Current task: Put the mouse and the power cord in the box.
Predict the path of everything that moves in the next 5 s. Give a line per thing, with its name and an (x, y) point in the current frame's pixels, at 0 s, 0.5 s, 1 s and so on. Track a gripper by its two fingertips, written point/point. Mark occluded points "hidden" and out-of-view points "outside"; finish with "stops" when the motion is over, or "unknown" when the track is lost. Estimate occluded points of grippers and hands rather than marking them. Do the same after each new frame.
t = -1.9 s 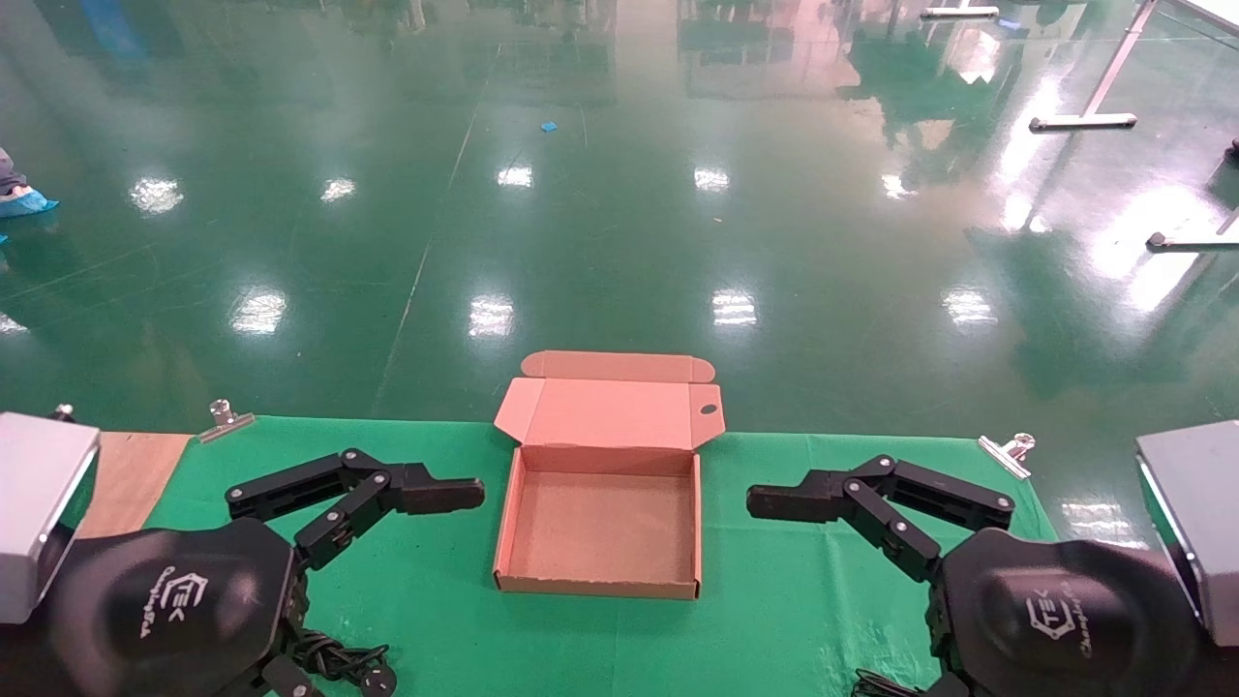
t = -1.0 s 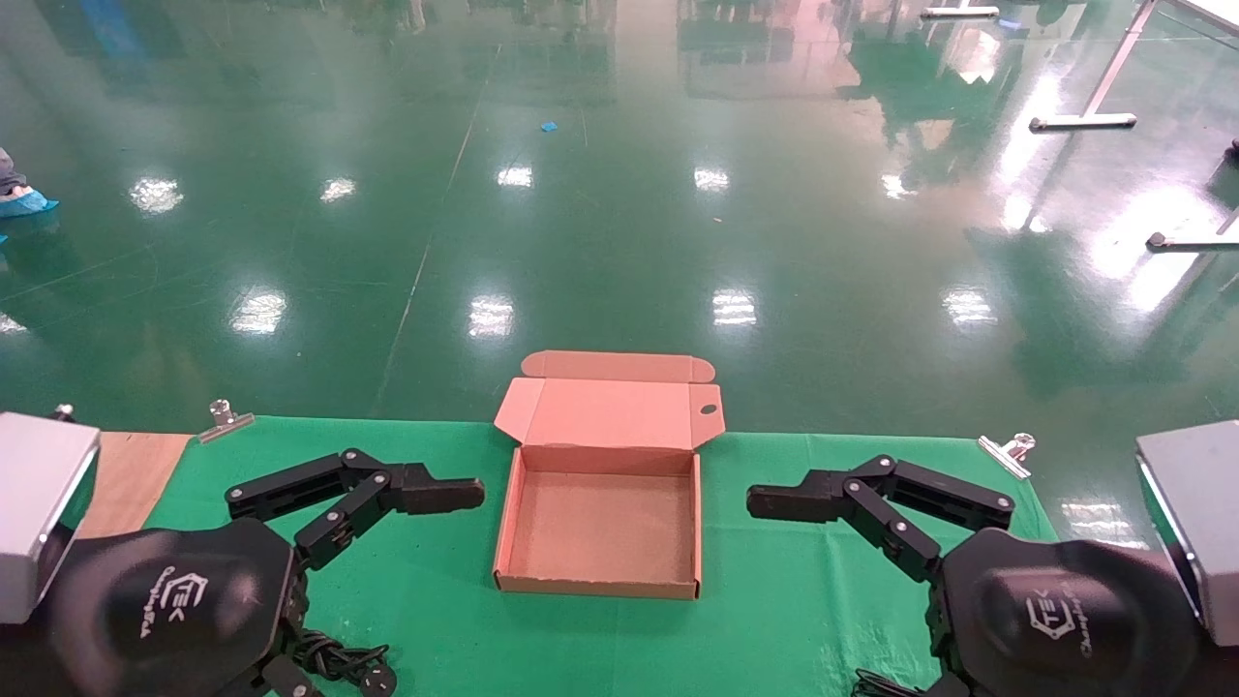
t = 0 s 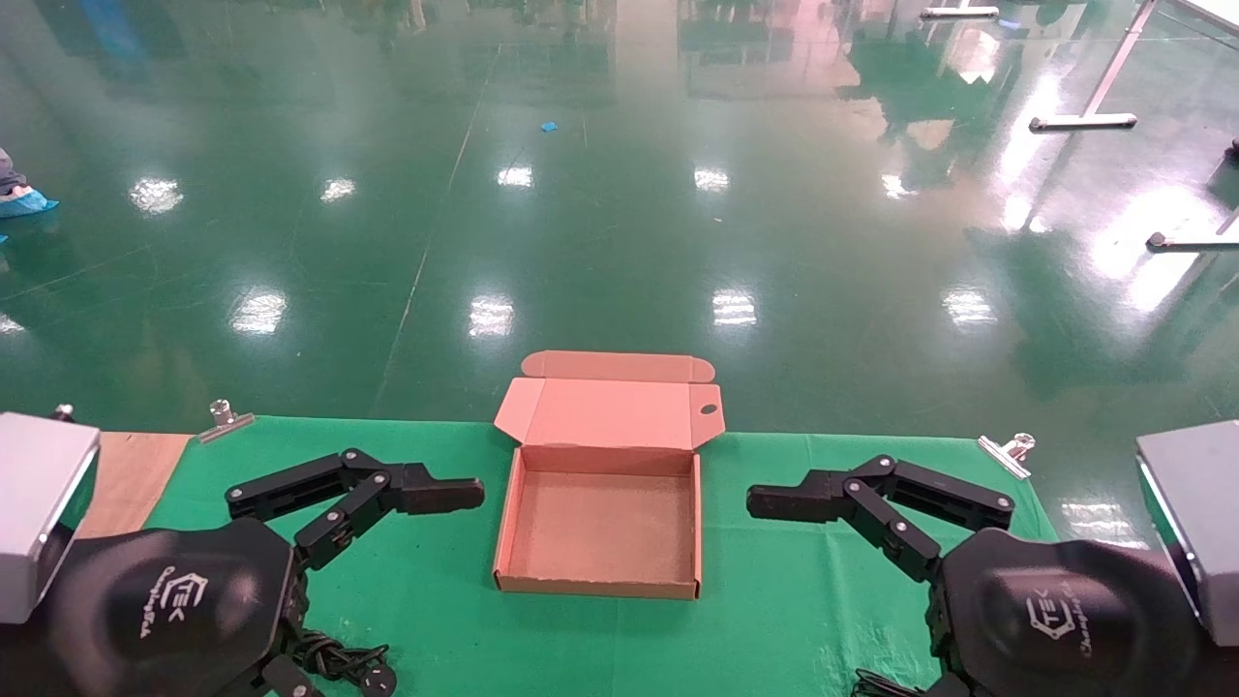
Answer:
black bundled power cord: (337, 664) (337, 664) (337, 664) (337, 664) (337, 664) (337, 664) (337, 664) (337, 664) (333, 668) (333, 656) (374, 571)
black wired mouse: (902, 693) (902, 693) (902, 693) (902, 693) (902, 693) (902, 693) (902, 693) (902, 693) (898, 689) (902, 687) (898, 607)
robot's left gripper: outside/(464, 521) outside/(444, 603) (332, 693)/(353, 600) outside/(338, 627) outside/(333, 622) outside/(332, 618) (304, 695)/(326, 617) outside/(331, 637) (326, 688)/(335, 658) (328, 666)/(335, 645) (362, 589)/(369, 570)
robot's right gripper: outside/(762, 557) outside/(791, 653) outside/(912, 670) outside/(916, 654) outside/(896, 656) outside/(891, 655) outside/(895, 656) outside/(900, 671) outside/(903, 694) (913, 694)/(909, 685) (889, 599)/(887, 592)

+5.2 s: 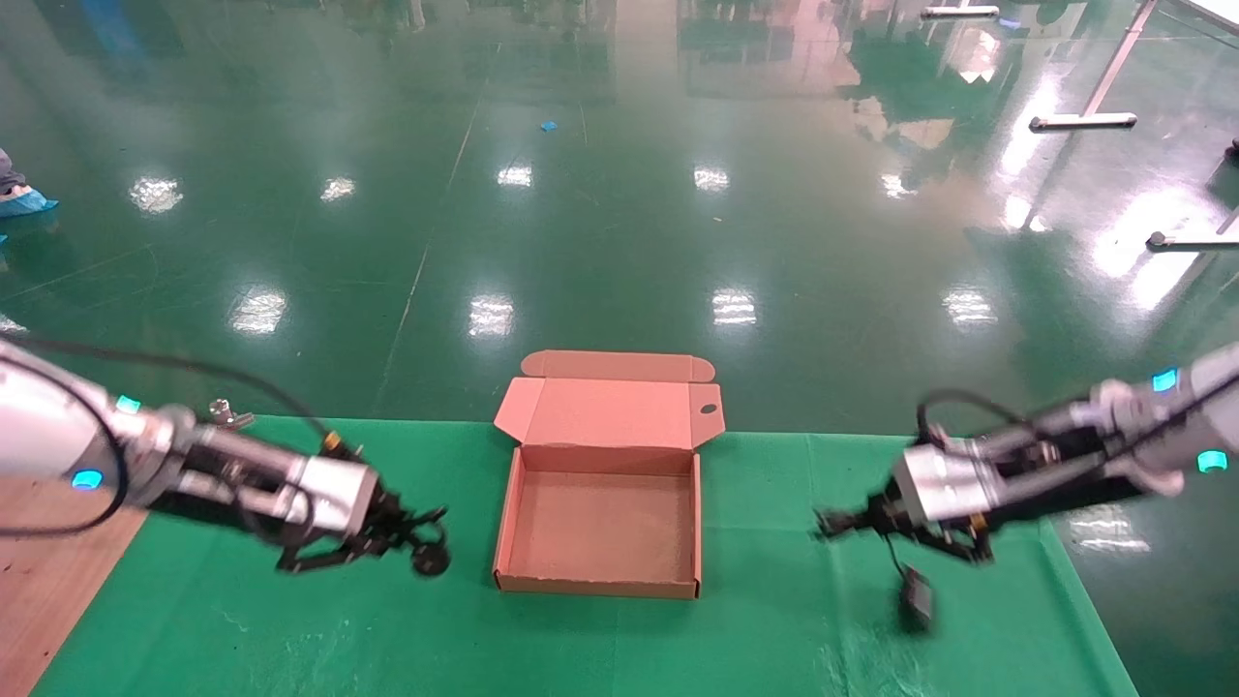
black bundled power cord: (391, 536) (492, 366) (532, 322) (564, 326) (584, 400) (601, 461) (606, 472) stops
black wired mouse: (896, 575) (734, 409) (741, 388) (758, 393) (788, 435) (811, 471) (800, 485) (771, 495) (667, 491) (616, 494) (612, 502)
robot's left gripper: (397, 538)/(404, 520) (486, 387)/(491, 368) (540, 325)/(544, 306) (581, 338)/(581, 322) (608, 430)/(609, 416) (614, 470)/(616, 457) (611, 483)/(615, 465) (609, 486)/(613, 447) (512, 436)/(498, 370) (394, 434)/(360, 360) (418, 464)/(386, 392)
robot's right gripper: (857, 536)/(854, 529) (750, 380)/(748, 374) (721, 332)/(719, 325) (762, 352)/(760, 345) (792, 402)/(790, 395) (818, 427)/(816, 419) (818, 446)/(815, 439) (791, 454)/(788, 447) (676, 448)/(674, 442) (583, 447)/(581, 441) (613, 476)/(612, 471)

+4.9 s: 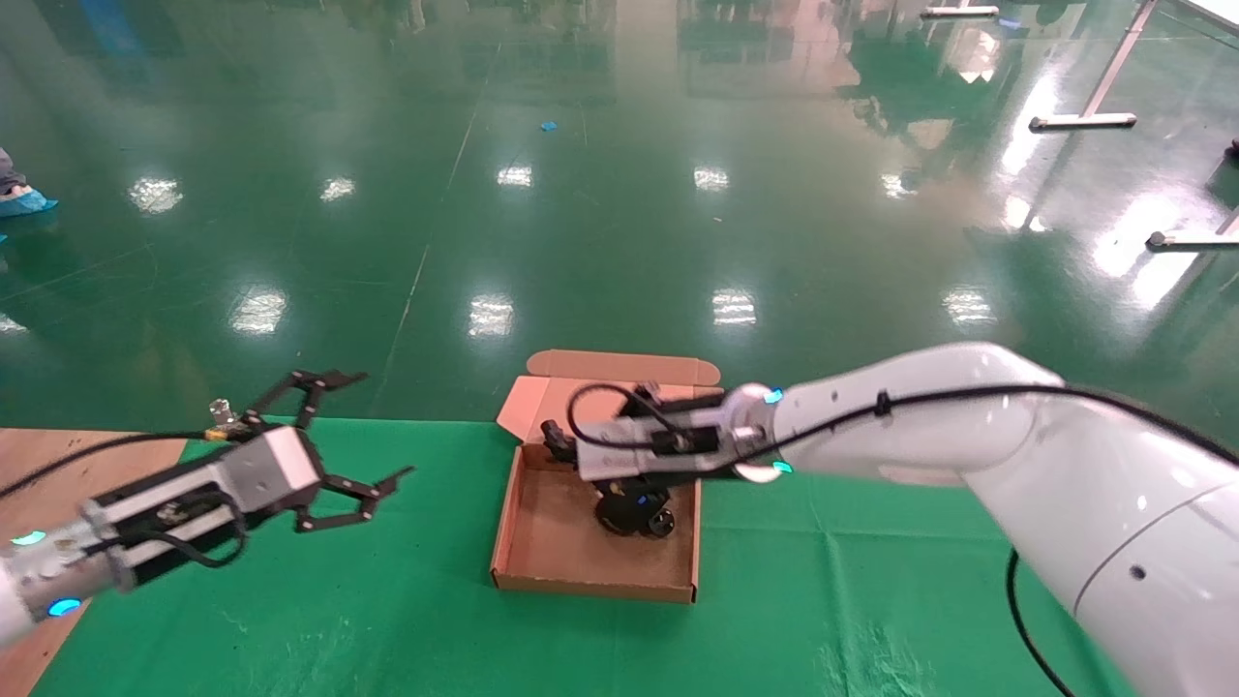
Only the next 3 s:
black wired mouse: (618, 500) (592, 513) (591, 525) stops
robot's left gripper: (406, 460)/(374, 388) (436, 467)/(405, 395) (436, 467)/(405, 395) (449, 455)/(413, 379) (469, 449)/(429, 362) (478, 485)/(444, 377) (472, 591)/(459, 447)
robot's right gripper: (601, 465)/(601, 459) (632, 501)/(632, 494) (633, 506)/(631, 486) (621, 542)/(622, 490) (603, 573)/(622, 494) (623, 579)/(651, 485) (689, 629)/(708, 500)

